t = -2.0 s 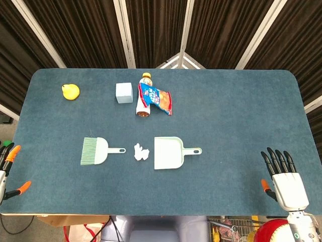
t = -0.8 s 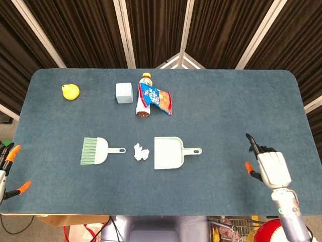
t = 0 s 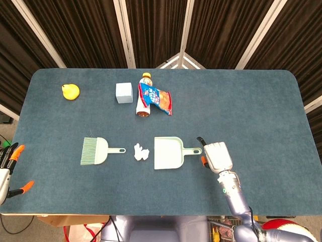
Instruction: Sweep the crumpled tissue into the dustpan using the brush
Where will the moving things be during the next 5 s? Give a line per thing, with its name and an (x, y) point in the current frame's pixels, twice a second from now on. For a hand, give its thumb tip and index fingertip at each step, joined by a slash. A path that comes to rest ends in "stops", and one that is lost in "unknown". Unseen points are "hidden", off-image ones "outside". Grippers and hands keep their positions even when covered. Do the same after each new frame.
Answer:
pale green dustpan: (173, 153) (173, 153) (173, 153) (173, 152) (173, 153) (176, 150) (178, 153) (180, 152) (182, 150) (185, 150) (185, 149)
left robot hand: (33, 181)/(24, 146) (34, 181)/(25, 145) (34, 181)/(25, 145) (34, 181)/(25, 145) (34, 181)/(25, 145) (35, 180)/(26, 144) (56, 164)/(53, 140) (85, 151)/(84, 134) (109, 153)/(110, 138) (112, 156)/(113, 146) (113, 157)/(114, 149)
right robot hand: (202, 157)/(198, 138) (199, 159)/(195, 143) (198, 160)/(195, 145) (193, 157)/(191, 143) (191, 156)/(190, 145) (195, 152)/(193, 140) (196, 154)/(194, 143) (198, 153)/(196, 142) (200, 152)/(198, 141) (203, 151)/(201, 140) (204, 151)/(201, 139)

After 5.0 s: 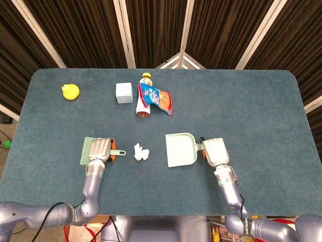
pale green hand brush: (99, 151) (112, 149) (136, 149) (161, 146) (180, 141) (166, 145) (166, 150) (178, 148) (184, 146) (164, 134) (136, 125)
crumpled white tissue: (141, 152) (141, 152) hidden hidden (170, 152) (171, 155) (173, 153) (184, 153) stops
left robot hand: (113, 157)/(114, 149) (124, 152)/(124, 145) (146, 152)/(146, 144) (169, 148)/(169, 141) (184, 143)/(184, 134) (171, 148)/(172, 139) (170, 153)/(170, 145) (183, 153)/(182, 145) (186, 151)/(186, 142) (166, 141)/(166, 132) (137, 136)/(140, 127)
right robot hand: (204, 151)/(201, 139) (203, 153)/(201, 141) (204, 154)/(201, 141) (205, 154)/(202, 140) (206, 155)/(203, 141) (207, 156)/(204, 143) (206, 156)/(203, 143) (206, 156)/(203, 143) (208, 156)/(205, 141) (209, 157)/(205, 138) (213, 157)/(208, 134)

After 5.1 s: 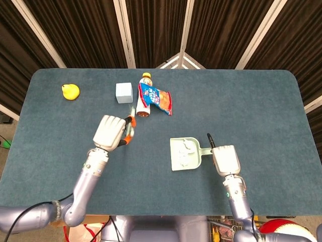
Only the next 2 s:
pale green hand brush: (130, 123) (112, 141) (122, 168) stops
left robot hand: (131, 135)/(134, 126) (115, 149)/(124, 124) (126, 139)/(130, 103) (104, 141)/(103, 102) (47, 174)/(38, 137)
right robot hand: (214, 157)/(208, 134) (215, 156)/(209, 133) (217, 155)/(212, 131) (223, 153)/(217, 130) (246, 166)/(244, 138)

